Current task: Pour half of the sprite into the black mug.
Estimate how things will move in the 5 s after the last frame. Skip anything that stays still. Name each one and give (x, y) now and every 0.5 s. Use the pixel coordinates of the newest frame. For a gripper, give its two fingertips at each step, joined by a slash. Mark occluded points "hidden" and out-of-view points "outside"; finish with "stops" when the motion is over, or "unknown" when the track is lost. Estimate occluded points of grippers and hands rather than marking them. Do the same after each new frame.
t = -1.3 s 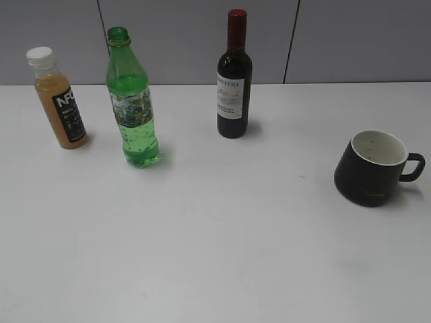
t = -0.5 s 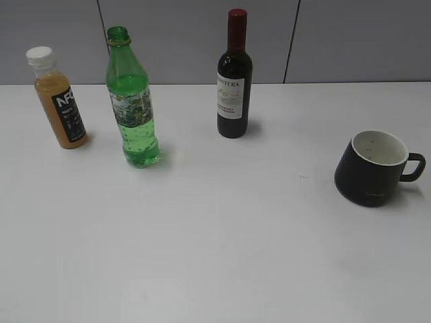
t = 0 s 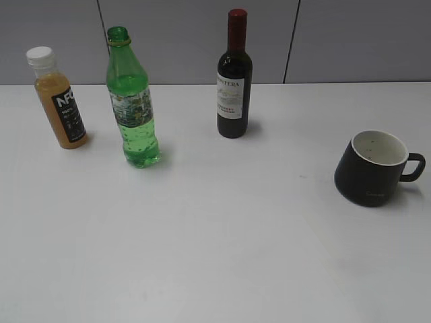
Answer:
robot's right gripper: outside outside outside outside outside outside outside outside outside (425, 176)/outside (420, 180)/outside

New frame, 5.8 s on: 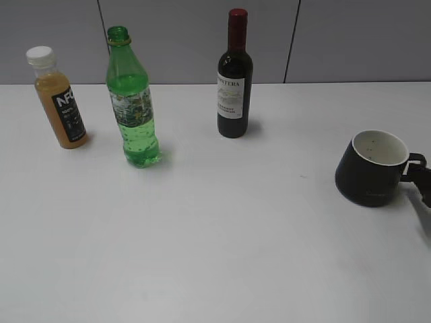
black mug: (374, 168) (374, 168) (371, 167) (371, 167) (370, 166) (371, 166) (378, 168) (354, 160) (287, 165) (245, 176) (228, 188)
robot's right gripper: (417, 172)/outside (411, 172)/outside (398, 164)/(429, 161) (396, 161)/(422, 158) (395, 158)/(413, 155) (395, 159)/(401, 158) (401, 151)/(403, 150) (372, 139)/(374, 138) (302, 139)/(304, 138) (261, 147)/(264, 145) (245, 155)/(247, 153)

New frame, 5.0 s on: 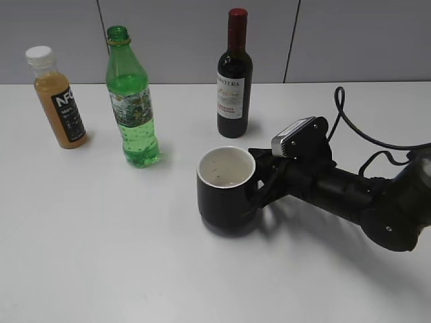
black mug: (230, 188) (211, 187) (205, 196) (208, 195) stops
robot's right gripper: (246, 155)/(249, 154) (224, 155)/(225, 153) (222, 163)/(224, 161) (233, 175)/(247, 167) (249, 181)/(269, 171) (297, 154)/(321, 147) (325, 106)/(351, 102) (358, 70)/(395, 67) (392, 98)/outside outside outside

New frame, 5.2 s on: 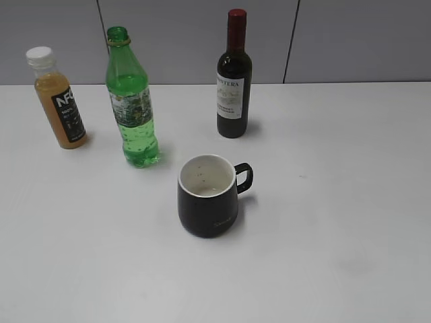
robot's left gripper: outside outside outside outside outside outside outside outside outside (11, 35)/(59, 44) (75, 84)/(117, 98)
robot's right gripper: outside outside/(210, 47) outside stops

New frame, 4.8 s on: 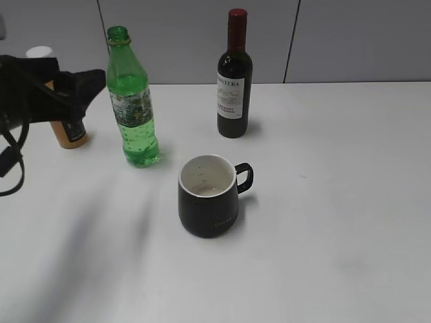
green Sprite bottle: (132, 103) (132, 103) (132, 103) (132, 102) (131, 101) (129, 100) (114, 99) (110, 111) (110, 120) (103, 121) (99, 122)
robot's left gripper: (56, 63)/(98, 75) (88, 102)/(128, 115) (106, 104)/(143, 114) (124, 100)/(159, 110) (131, 100)/(160, 108) (134, 100)/(157, 107) (110, 97)/(136, 108) (106, 109)/(133, 128) (100, 108)/(123, 134) (96, 100)/(113, 129) (95, 100)/(107, 131)

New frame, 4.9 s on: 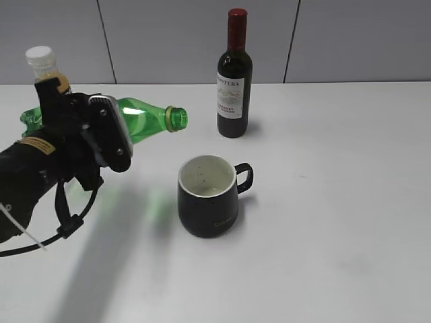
green Sprite bottle: (99, 122) (99, 125) (97, 125) (94, 120) (91, 116) (89, 112) (90, 111) (98, 110) (114, 110) (113, 89) (122, 75)
robot's left gripper: (95, 99)/(107, 130) (97, 103)/(105, 133) (99, 101)/(102, 131) (93, 92)/(96, 122) (89, 87)/(92, 116) (89, 84)/(92, 114) (90, 81)/(93, 111) (96, 81)/(103, 111) (110, 96)/(135, 118) (115, 85)/(140, 96) (133, 77)/(155, 86)

